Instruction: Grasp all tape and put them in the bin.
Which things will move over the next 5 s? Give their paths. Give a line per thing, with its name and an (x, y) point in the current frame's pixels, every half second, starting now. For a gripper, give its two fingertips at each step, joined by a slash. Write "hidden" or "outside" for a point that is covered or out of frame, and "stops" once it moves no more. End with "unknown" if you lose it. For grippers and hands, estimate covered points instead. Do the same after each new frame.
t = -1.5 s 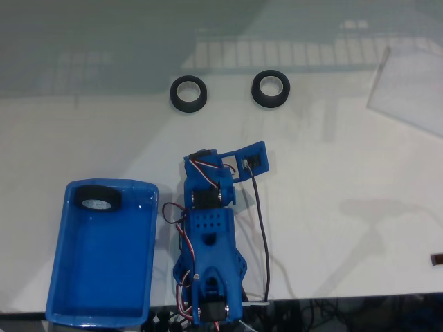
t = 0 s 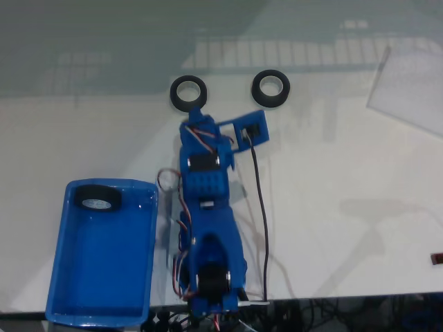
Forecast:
black tape roll: (188, 94) (188, 94) (188, 94) (188, 94) (179, 95) (160, 98) (107, 176) (100, 239) (103, 260) (103, 263) (103, 265)
gripper: (205, 126)/(183, 128) (198, 110)/(178, 114) (200, 105)/(181, 108) (200, 107)/(182, 111) (200, 104)/(197, 105) (173, 104)/(169, 106) (124, 169)/(123, 173) (111, 224)/(112, 228) (111, 225)/(119, 256) (104, 164)/(93, 199) (192, 95)/(160, 95)

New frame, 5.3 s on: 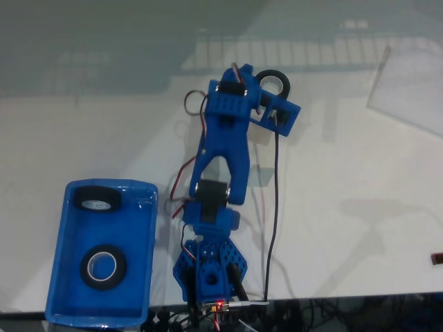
black tape roll: (271, 89) (271, 89) (271, 89) (271, 89) (270, 91) hidden hidden hidden (91, 225) (95, 235) (96, 232)
gripper: (242, 96)/(220, 81) (257, 98)/(238, 82) (260, 105)/(243, 91) (263, 106)/(254, 98) (266, 106)/(263, 104) (247, 73)/(244, 71) (152, 110)/(147, 112) (109, 170)/(109, 175) (107, 220)/(108, 224) (103, 218)/(109, 240) (92, 203)/(95, 237)

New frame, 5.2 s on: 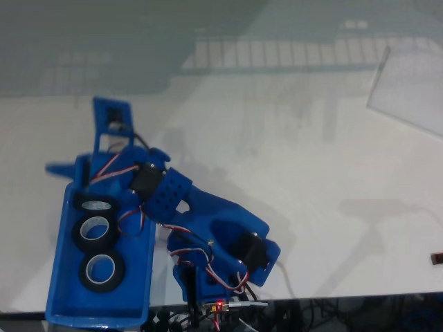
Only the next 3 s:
gripper: (84, 166)/(76, 199) (169, 76)/(137, 81) (220, 118)/(206, 117) (219, 139)/(219, 139) (218, 144)/(218, 144) stops

